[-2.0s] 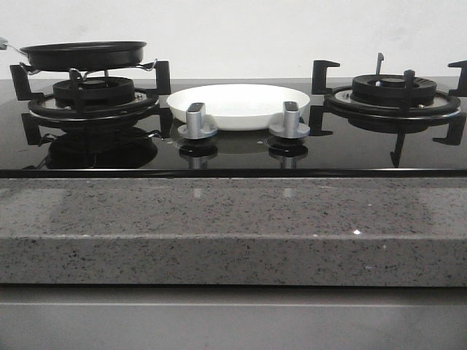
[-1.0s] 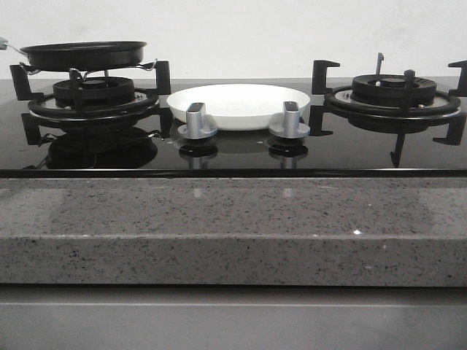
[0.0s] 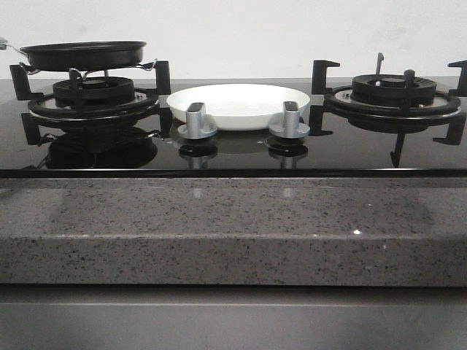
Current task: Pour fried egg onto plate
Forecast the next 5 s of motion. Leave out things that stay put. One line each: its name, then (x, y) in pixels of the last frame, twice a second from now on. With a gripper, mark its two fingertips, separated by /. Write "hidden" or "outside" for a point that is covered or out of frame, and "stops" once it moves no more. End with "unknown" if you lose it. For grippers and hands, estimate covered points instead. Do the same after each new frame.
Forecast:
white plate: (238, 106) (238, 106) (238, 106) (238, 106) (238, 106) (238, 106) (239, 106) (240, 106) (241, 99) (241, 63) (246, 37)
robot's right gripper: outside outside outside outside outside (315, 35)/(344, 45) (295, 77)/(320, 84) (297, 97)/(318, 102) (300, 97)/(304, 98) (300, 59)/(302, 60) (328, 6)/(331, 7)

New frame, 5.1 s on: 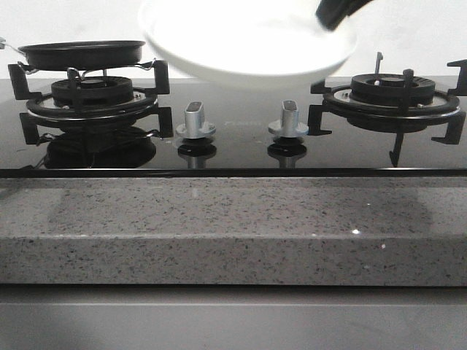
white plate: (247, 33) (242, 79) (239, 107) stops
black frying pan: (82, 55) (82, 55) (82, 55) (82, 55) (82, 55) (82, 55) (82, 55) (82, 55) (84, 54) (94, 35) (120, 6)
robot's right gripper: (327, 18)/(330, 18) (317, 75)/(319, 76) (316, 78)/(318, 79) stops

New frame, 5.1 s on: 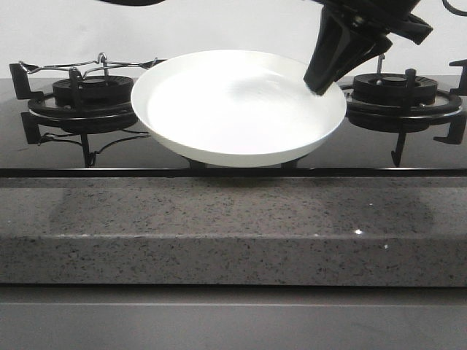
black frying pan: (125, 0) (168, 0) (211, 0) (219, 1) (198, 2) (96, 8) (82, 39) (84, 51) stops
fried egg: hidden hidden (212, 9) (227, 68) (242, 129) stops

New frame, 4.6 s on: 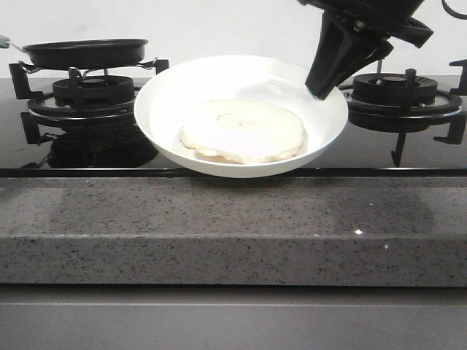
white plate: (241, 116) (241, 117) (241, 117) (241, 117) (232, 80) (224, 39) (238, 75) (250, 104) stops
fried egg: (242, 131) (242, 132) (242, 132) (242, 132) (235, 93) (224, 47) (229, 78) (240, 104) stops
robot's right gripper: (317, 84)/(319, 84) (317, 84)/(319, 84) (317, 84)/(319, 84) (317, 84)/(319, 84) (317, 81)/(319, 81) outside (309, 72)/(311, 73) (304, 89)/(322, 94) (294, 6)/(319, 14) outside outside

